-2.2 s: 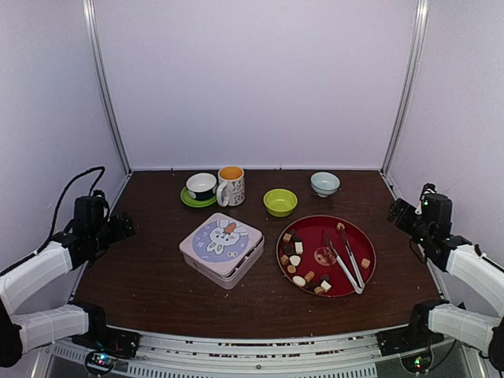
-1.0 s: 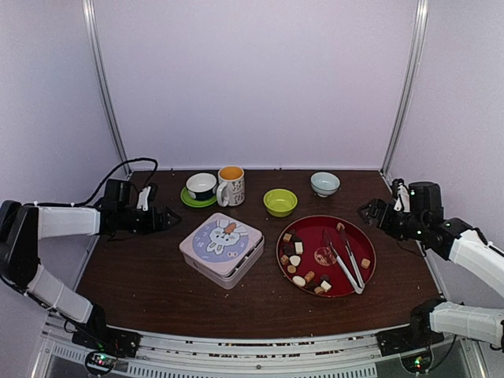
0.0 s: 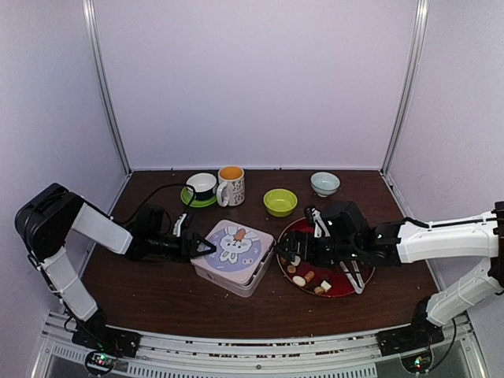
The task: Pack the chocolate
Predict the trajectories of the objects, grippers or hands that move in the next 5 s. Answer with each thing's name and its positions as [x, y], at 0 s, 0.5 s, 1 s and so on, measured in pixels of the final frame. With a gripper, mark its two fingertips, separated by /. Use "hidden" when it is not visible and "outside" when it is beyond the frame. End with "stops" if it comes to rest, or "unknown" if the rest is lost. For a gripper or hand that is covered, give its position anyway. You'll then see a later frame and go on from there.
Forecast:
pink tin lid with bunny picture: [233, 250] [235, 254] [236, 256] [237, 255] [237, 253] [237, 250] [237, 248] [237, 242] [230, 232] [199, 210] [136, 215]
robot's left gripper: [205, 253]/[216, 250] [203, 256]/[213, 251] [201, 256]/[209, 252] [198, 259]/[207, 255] [199, 262]/[208, 258] [201, 258]/[210, 254] [203, 252]/[209, 248] [203, 237]/[205, 236] [201, 227]/[202, 225] [172, 185]/[174, 184] [131, 212]/[135, 213]
robot's right gripper: [274, 249]/[300, 256] [263, 257]/[289, 264] [258, 253]/[280, 260] [255, 264]/[271, 270] [248, 263]/[261, 270] [248, 267]/[261, 273] [249, 268]/[259, 272] [254, 262]/[263, 266] [263, 242]/[274, 246] [287, 227]/[299, 230] [307, 220]/[319, 222]

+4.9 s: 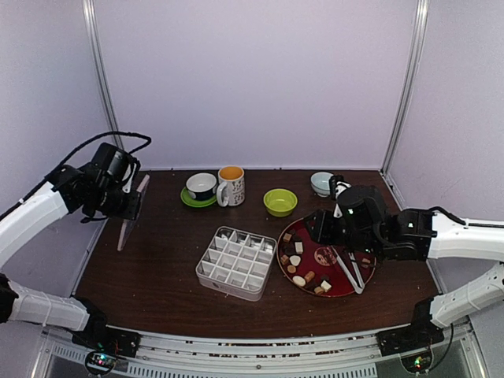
pink tin lid with bunny picture: [134, 213] [150, 234] [156, 238] stops
pink tin box with white dividers: [236, 264] [236, 264] [236, 264] [241, 267] [251, 274] [254, 274] [254, 274] [254, 274] [252, 274] [249, 274] [246, 273]
robot's left gripper: [131, 205]/[134, 206] [162, 230]/[165, 232] [186, 248]/[194, 252] [197, 253]/[206, 256] [209, 266]/[218, 268] [196, 235]/[211, 238] [213, 249]/[226, 251] [216, 251]/[227, 252] [218, 250]/[222, 249] [213, 238]/[223, 237] [172, 212]/[196, 210]
robot's right gripper: [304, 221]/[317, 223] [323, 223]/[335, 225] [324, 224]/[337, 226] [313, 239]/[328, 240] [313, 239]/[328, 240] [323, 237]/[340, 236] [318, 252]/[335, 250] [309, 270]/[310, 270] [295, 275]/[295, 275] [291, 275]/[292, 275] [285, 272]/[285, 272]

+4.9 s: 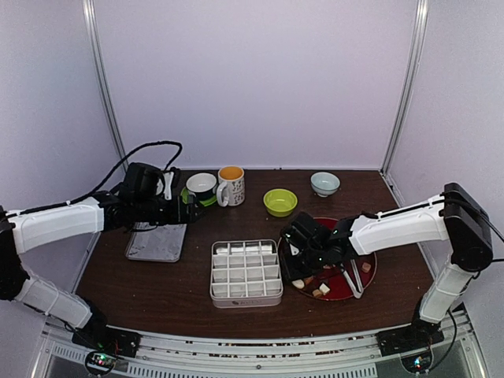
metal tongs with white handle: [346, 265] [346, 265] [346, 265] [346, 265] [346, 265] [346, 265] [346, 265] [346, 265] [349, 257] [359, 249] [358, 250]
robot's left gripper: [182, 213]/[206, 211] [135, 210]/[162, 211] [108, 202]/[138, 204] [101, 196]/[129, 198] [106, 200]/[134, 203] [106, 195]/[134, 200] [107, 204]/[134, 209] stops
robot's right gripper: [285, 274]/[286, 274] [296, 250]/[296, 250] [322, 249]/[333, 247] [328, 248]/[356, 244] [331, 256]/[358, 252] [329, 262]/[357, 259] [336, 271]/[360, 268] [339, 273]/[353, 271] [343, 265]/[356, 263] [357, 253]/[370, 252] [353, 254]/[365, 254]

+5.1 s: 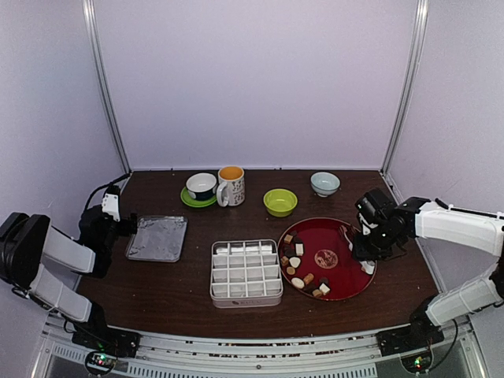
metal tongs with white handle: [358, 250] [354, 247] [341, 245] [325, 243] [307, 256] [302, 252] [304, 246] [319, 247] [349, 259] [373, 266] [383, 269]
tan chocolate piece: [343, 229] [341, 227] [320, 225] [292, 222] [270, 241] [267, 240] [267, 247] [268, 251] stops
robot's right gripper: [352, 256]/[365, 255] [350, 253]/[361, 253] [345, 247]/[355, 246] [325, 253]/[332, 250] [309, 267]/[315, 263] [303, 263]/[310, 258] [302, 259]/[310, 254] [316, 251]/[325, 245] [349, 269]/[359, 264] [376, 274]/[388, 270] [381, 277]/[394, 275]

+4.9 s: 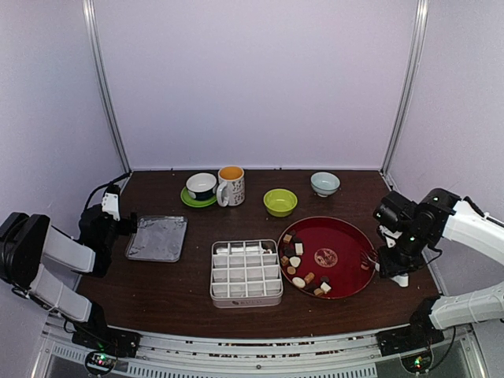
metal tongs with white handle: [384, 268] [378, 274] [376, 276] [376, 279] [354, 262] [334, 257] [324, 258] [325, 258] [322, 249] [305, 255] [303, 262]
tan square chocolate: [365, 265] [365, 265] [364, 265] [363, 265] [307, 250] [303, 253] [303, 253] [304, 251] [294, 240] [270, 248] [268, 258]
robot's right gripper: [381, 275]/[394, 272] [375, 280]/[387, 279] [370, 281]/[383, 281] [373, 285]/[383, 284] [350, 269]/[359, 267] [331, 266]/[342, 263] [322, 267]/[334, 263] [325, 267]/[333, 264] [320, 258]/[327, 256] [302, 270]/[308, 267] [301, 275]/[308, 270]

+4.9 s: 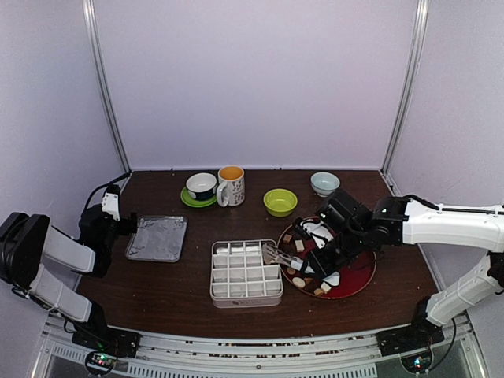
metal tongs with white handle: [302, 265] [310, 253] [321, 251] [324, 257] [322, 255] [320, 248] [317, 243] [311, 248] [305, 253] [294, 256] [287, 255]
white rectangular chocolate: [299, 246] [299, 246] [299, 246] [299, 246] [295, 239] [290, 230] [283, 222] [274, 227] [265, 232] [256, 239] [252, 249]
robot's right gripper: [301, 275]/[308, 271] [306, 266]/[315, 261] [324, 261]/[335, 256] [323, 266]/[336, 261] [322, 269]/[332, 265] [323, 263]/[332, 259] [318, 252]/[326, 248] [312, 258]/[319, 253] [305, 267]/[312, 262] [292, 267]/[299, 262] [288, 268]/[299, 260]

